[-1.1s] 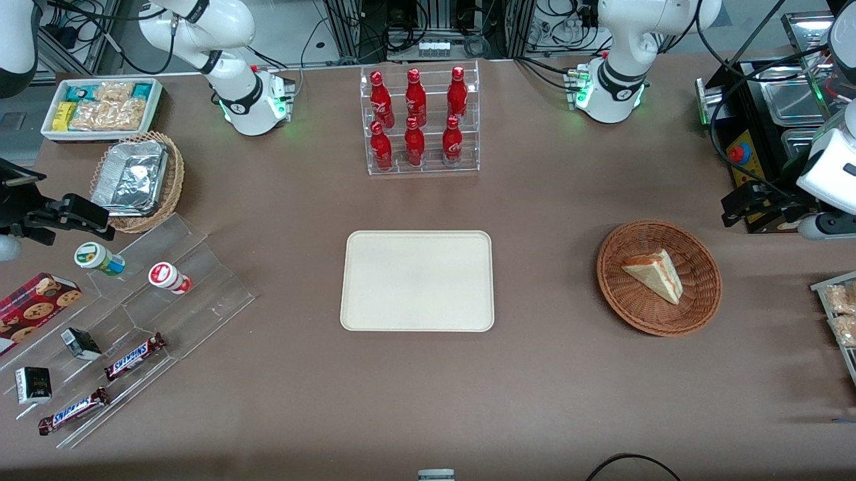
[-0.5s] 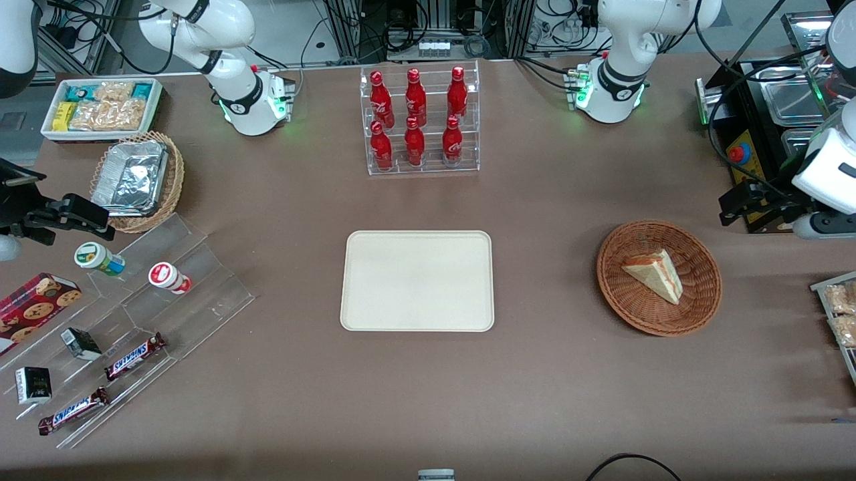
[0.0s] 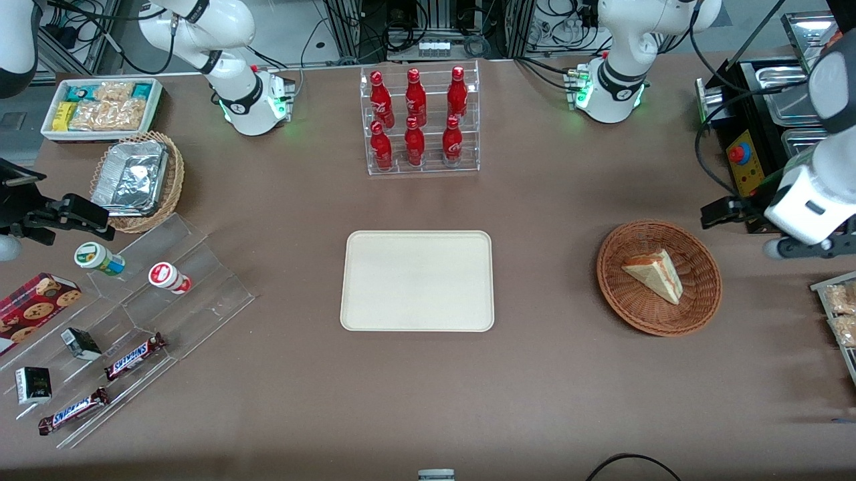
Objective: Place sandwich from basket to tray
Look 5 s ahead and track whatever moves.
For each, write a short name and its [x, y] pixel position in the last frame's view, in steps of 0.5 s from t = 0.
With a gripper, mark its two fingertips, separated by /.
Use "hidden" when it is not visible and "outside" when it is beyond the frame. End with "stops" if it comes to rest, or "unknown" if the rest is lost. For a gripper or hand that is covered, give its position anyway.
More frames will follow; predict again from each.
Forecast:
triangular sandwich: [655, 274] [655, 274] [655, 274] [655, 274] [654, 276] [653, 280] [635, 286] [550, 294] [482, 294] [459, 292] [457, 291]
gripper: [706, 223]/[758, 219] [711, 248]/[750, 235] [691, 268]/[719, 245] [663, 281]/[684, 255] [646, 284]/[667, 260] [646, 278]/[656, 267] [633, 279]/[644, 272] [542, 286]/[555, 283] [467, 273]/[481, 273] [455, 282]/[469, 283] [451, 282]/[470, 283]

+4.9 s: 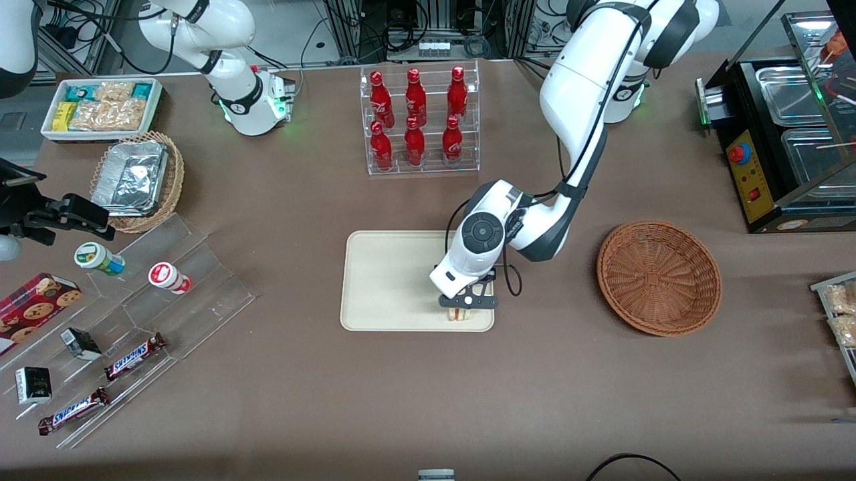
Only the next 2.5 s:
gripper: [451, 282]/[470, 283] [446, 283]/[480, 283] [536, 298]/[578, 290] [631, 257]/[677, 246] [685, 201]/[736, 194] [690, 180]/[744, 173]

